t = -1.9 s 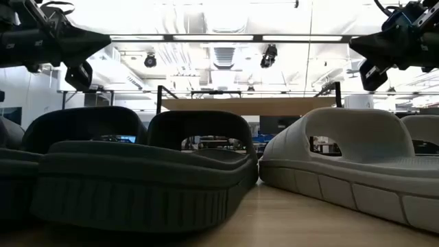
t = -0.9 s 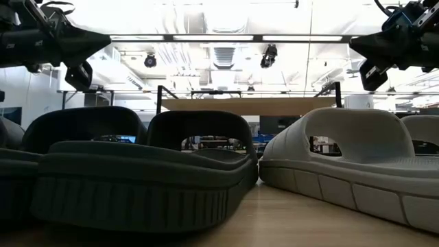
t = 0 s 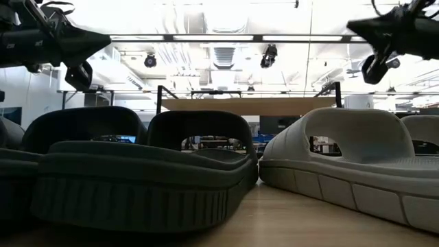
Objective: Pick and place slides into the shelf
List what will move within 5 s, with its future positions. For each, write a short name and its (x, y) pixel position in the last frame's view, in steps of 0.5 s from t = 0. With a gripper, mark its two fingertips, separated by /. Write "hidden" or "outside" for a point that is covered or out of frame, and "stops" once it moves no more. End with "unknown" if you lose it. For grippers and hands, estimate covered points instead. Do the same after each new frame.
white slide sandal: (431, 150) (431, 150) (431, 150) (431, 150) (431, 150) (431, 150) (431, 150) (431, 150) (431, 150) (431, 150) (420, 128)
robot's left gripper: (108, 45)/(108, 45) (108, 45)/(108, 45) (107, 30)/(107, 30) (104, 17)/(104, 17) (104, 18)/(104, 18) (104, 19)/(104, 19) (102, 15)/(102, 15) (106, 23)/(106, 23) (110, 32)/(110, 32) (113, 40)/(113, 40) (115, 43)/(115, 43)
robot's right gripper: (346, 25)/(346, 25) (344, 23)/(344, 23) outside outside outside outside outside outside outside/(418, 96) outside/(414, 121) (416, 148)/(414, 146)

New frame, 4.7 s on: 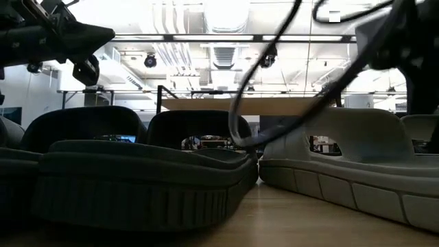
white slide sandal: (431, 150) (412, 114) (377, 84) (349, 128) (335, 150) (337, 153) (342, 155) stops
robot's left gripper: (113, 40)/(113, 40) (117, 45)/(117, 45) (119, 48)/(119, 48) stops
robot's right gripper: outside/(418, 130) (399, 135)/(399, 134) (339, 99)/(339, 98) (314, 130)/(314, 130) (306, 136)/(306, 136) (311, 144)/(311, 138) (311, 144)/(308, 134) (334, 104)/(335, 102) (369, 85)/(369, 85) (358, 123)/(358, 123) (377, 143)/(377, 143)

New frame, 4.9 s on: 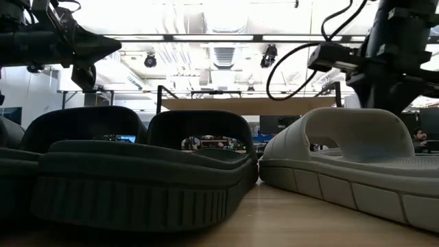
white slide sandal: (343, 156) (340, 154) (335, 152) (323, 151) (308, 150) (301, 150) stops
robot's left gripper: (120, 49)/(120, 49) (120, 50)/(120, 50) (121, 51)/(121, 51) (122, 54)/(122, 54) (122, 54)/(122, 54) (122, 54)/(122, 54) (122, 52)/(122, 52) (118, 50)/(118, 50) (117, 39)/(117, 39) stops
robot's right gripper: (375, 140)/(375, 140) (386, 169)/(386, 169) (349, 159)/(349, 159) (346, 161)/(346, 161) (333, 156)/(333, 156) (328, 148)/(328, 149) (368, 66)/(368, 66) (406, 70)/(406, 70) (370, 28)/(370, 28) outside outside

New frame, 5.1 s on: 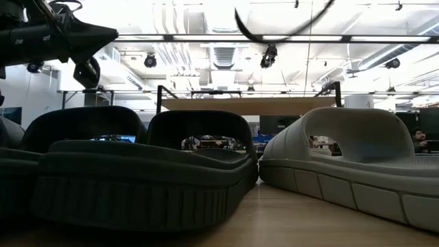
white slide sandal: (358, 166) (358, 166) (352, 165) (340, 165) (248, 153) (230, 151) (230, 151) (230, 151) (230, 151) (242, 151) (265, 151)
black slide sandal: (147, 172) (147, 172) (155, 171) (169, 169) stops
wooden shelf with black metal frame: (250, 121) (250, 121) (250, 121) (250, 121) (250, 121) (250, 121) (250, 121) (250, 121) (250, 121) (260, 121) (274, 123)
robot's left gripper: (117, 40)/(117, 40) (118, 43)/(118, 43) (119, 45)/(119, 45) (119, 45)/(119, 45) (119, 44)/(119, 44) (119, 54)/(119, 54) (127, 95)/(127, 95) (165, 131)/(165, 131) (190, 146)/(190, 146) (207, 155)/(207, 155) (236, 153)/(236, 153)
robot's right gripper: outside outside outside outside (289, 158)/(289, 158) (273, 88)/(273, 88) (308, 61)/(308, 61) (302, 43)/(302, 43) (306, 43)/(306, 43) (310, 46)/(310, 46) (315, 48)/(315, 48)

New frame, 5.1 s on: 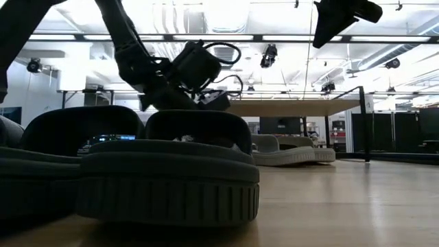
robot's left gripper: (230, 154)/(230, 154) (203, 133)/(203, 133) (161, 83)/(161, 83) (131, 72)/(131, 72) (124, 79)/(124, 79) (126, 81)/(126, 81) (126, 75)/(126, 75) (126, 76)/(126, 76) (127, 79)/(127, 79) (129, 83)/(129, 83) (128, 83)/(128, 83)
robot's right gripper: (315, 48)/(315, 48) (324, 46)/(324, 46) (323, 62)/(323, 62) (351, 48)/(356, 49) (315, 56)/(331, 62) (348, 99)/(349, 99) (365, 79)/(365, 79) (346, 76)/(346, 76) (351, 136)/(351, 136) (296, 152)/(296, 152) (274, 159)/(274, 159)

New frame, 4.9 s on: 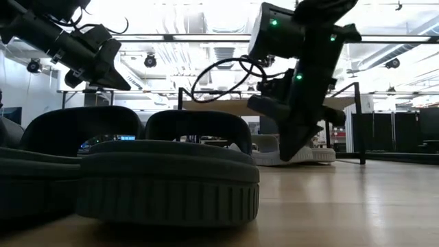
white slide sandal: (269, 151) (270, 151) (270, 151) (270, 151) (269, 151) (257, 150) (251, 148) stops
robot's left gripper: (128, 83)/(128, 83) (129, 85)/(129, 85) (130, 87)/(130, 87) (131, 85)/(131, 85) (132, 85)/(132, 85) (131, 86)/(131, 86) (132, 85)/(132, 85) (136, 88)/(136, 88) (136, 98)/(136, 98) (158, 102)/(158, 102) (164, 100)/(164, 100)
robot's right gripper: (283, 160)/(283, 160) (266, 148)/(266, 148) (255, 133)/(255, 133) (311, 149)/(311, 149) (309, 160)/(309, 160) (293, 162)/(293, 162) (279, 155)/(279, 155) (289, 114)/(289, 114) (327, 65)/(327, 65) (338, 63)/(347, 64) (336, 64)/(352, 65)

